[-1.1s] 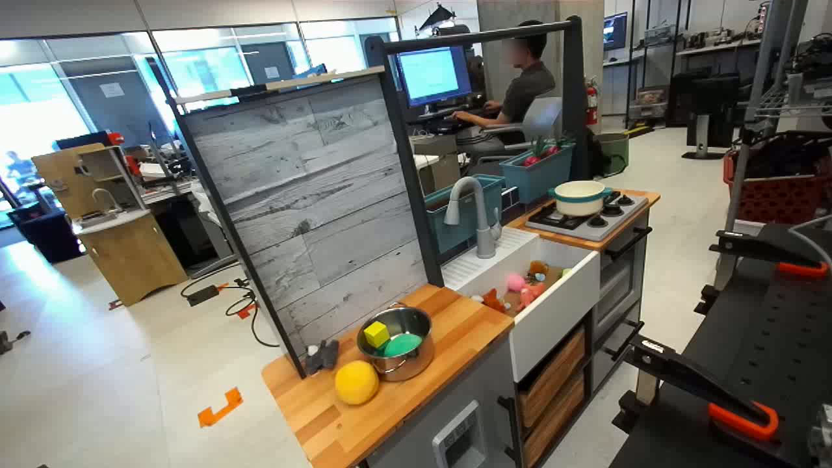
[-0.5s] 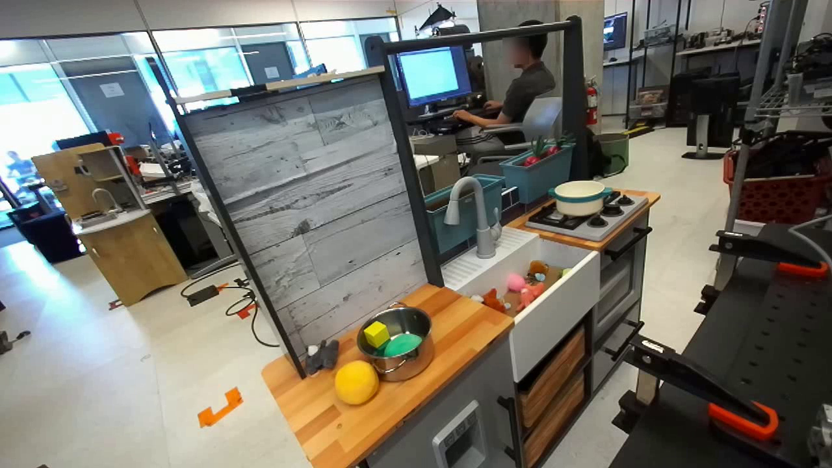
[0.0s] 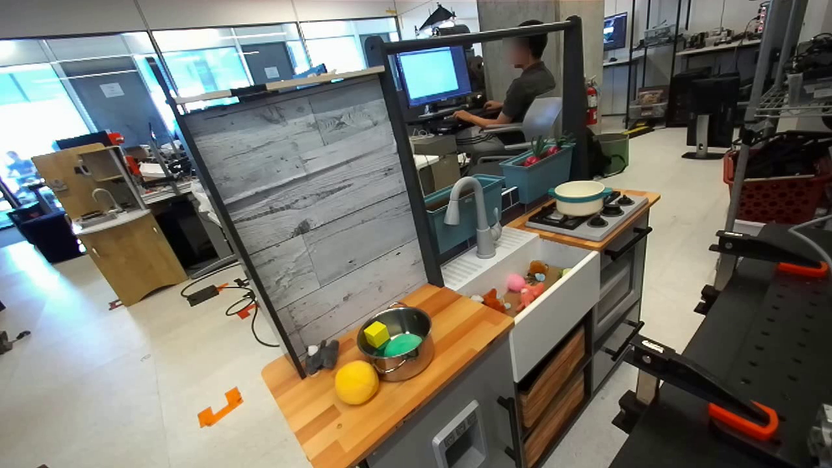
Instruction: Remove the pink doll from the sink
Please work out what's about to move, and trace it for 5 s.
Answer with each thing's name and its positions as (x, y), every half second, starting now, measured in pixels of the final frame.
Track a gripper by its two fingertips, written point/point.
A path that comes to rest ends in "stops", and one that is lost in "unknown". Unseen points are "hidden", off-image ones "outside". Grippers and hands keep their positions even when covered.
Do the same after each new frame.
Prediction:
gripper: outside (717, 22)/(672, 21) (652, 80)/(613, 86) (592, 120)/(554, 120) (573, 157)/(536, 156) (544, 210)/(507, 208) (548, 251)/(512, 248) (553, 278)/(520, 277) (557, 288)/(524, 288) (552, 290)/(519, 291) (546, 283)/(513, 285)

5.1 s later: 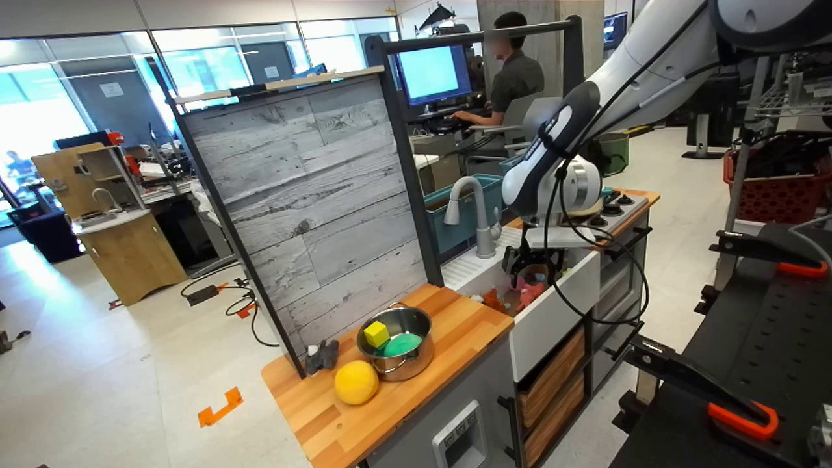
pink plush doll: (530, 295) (531, 296) (532, 296) (532, 292) (533, 281) (524, 267) (509, 258) (495, 273) (474, 297) (461, 302) (449, 307)
gripper: (549, 285)/(515, 287) (558, 287)/(523, 292) (555, 291)/(535, 294) (547, 289)/(541, 290) (545, 276)/(541, 276) (534, 266)/(531, 267) (512, 256)/(510, 256) (509, 264)/(506, 264) (470, 299)/(467, 301) (459, 306)/(455, 308) (476, 288)/(455, 299)

